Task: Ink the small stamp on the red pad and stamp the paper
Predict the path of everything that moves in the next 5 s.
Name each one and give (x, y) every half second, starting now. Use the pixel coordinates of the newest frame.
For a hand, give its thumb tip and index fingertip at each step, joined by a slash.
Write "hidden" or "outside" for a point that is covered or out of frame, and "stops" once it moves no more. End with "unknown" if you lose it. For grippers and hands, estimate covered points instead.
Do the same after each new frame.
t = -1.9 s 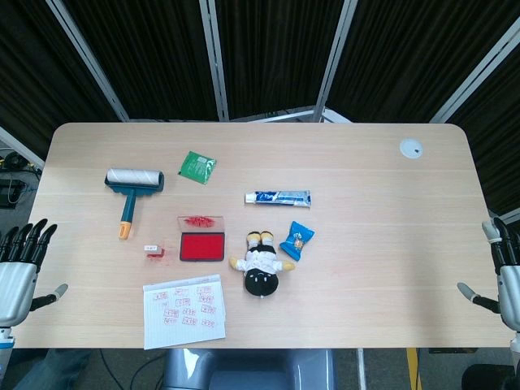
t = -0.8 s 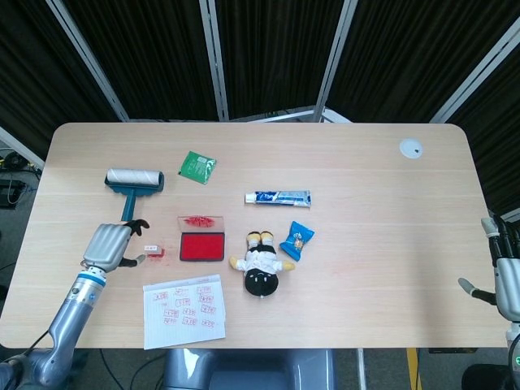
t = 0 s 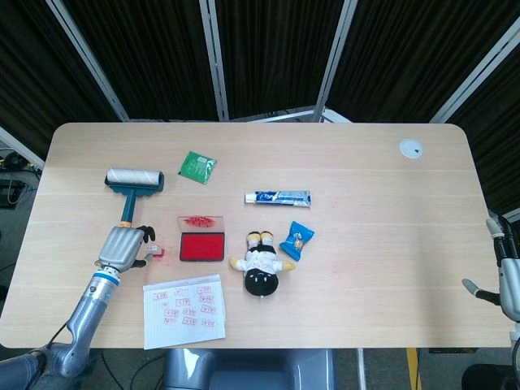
small white and red stamp: (154, 251) (154, 251) (154, 251) (154, 251) (155, 249) (165, 252) (188, 252) (196, 245) stops
left robot hand: (152, 255)/(154, 240) (152, 254)/(154, 241) (154, 253)/(154, 242) (155, 253)/(156, 244) (156, 251)/(157, 243) (165, 256)/(166, 246) (188, 255)/(190, 245) (198, 249)/(199, 239) stops

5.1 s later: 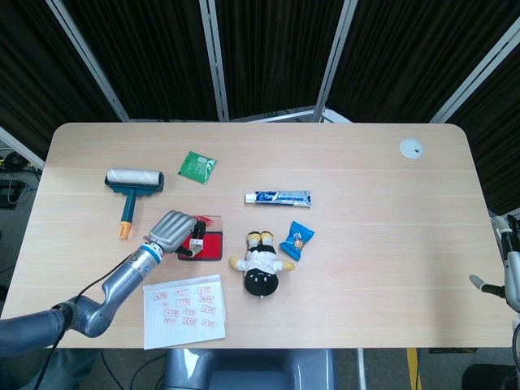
small white and red stamp: (197, 244) (189, 271) (175, 315) (172, 328) (183, 334) (184, 333) (184, 332) (184, 332) (184, 330) (183, 328) (172, 333)
left robot hand: (200, 247)/(200, 238) (193, 275)/(195, 265) (178, 320)/(183, 311) (175, 333)/(179, 324) (185, 339)/(188, 330) (185, 337)/(188, 328) (185, 337)/(188, 328) (184, 336)/(188, 328) (183, 334)/(186, 326) (183, 333)/(186, 325) (174, 339)/(178, 329)

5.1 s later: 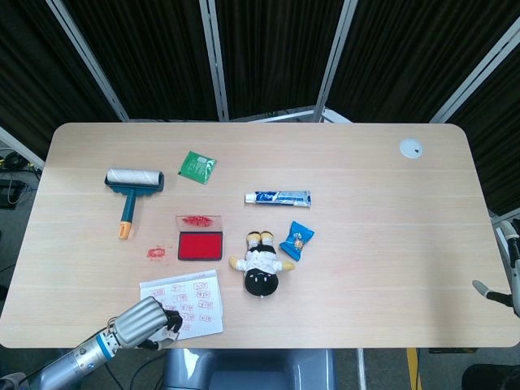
small white and red stamp: (170, 335) (163, 330) (164, 329) (164, 329) (164, 328) (164, 326) (163, 323) (160, 299) (152, 262) (146, 246) (149, 248)
left robot hand: (171, 340)/(175, 331) (165, 336)/(169, 327) (166, 335)/(169, 326) (166, 334)/(169, 325) (166, 332)/(168, 324) (166, 331)/(168, 322) (165, 329)/(167, 319) (163, 304)/(164, 294) (155, 266)/(154, 257) (149, 250)/(148, 241) (151, 251)/(150, 243)

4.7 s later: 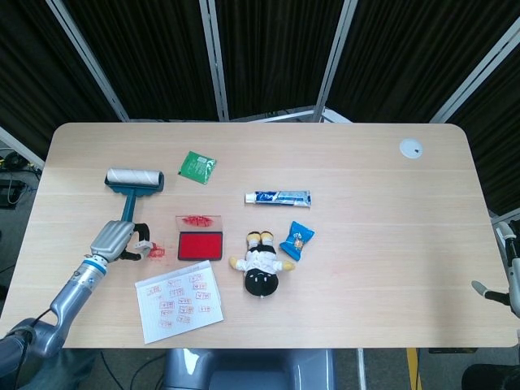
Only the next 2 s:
left robot hand: (149, 249)/(147, 241) (153, 253)/(152, 245) (152, 253)/(153, 243) (149, 257)/(154, 240) (138, 257)/(146, 222)

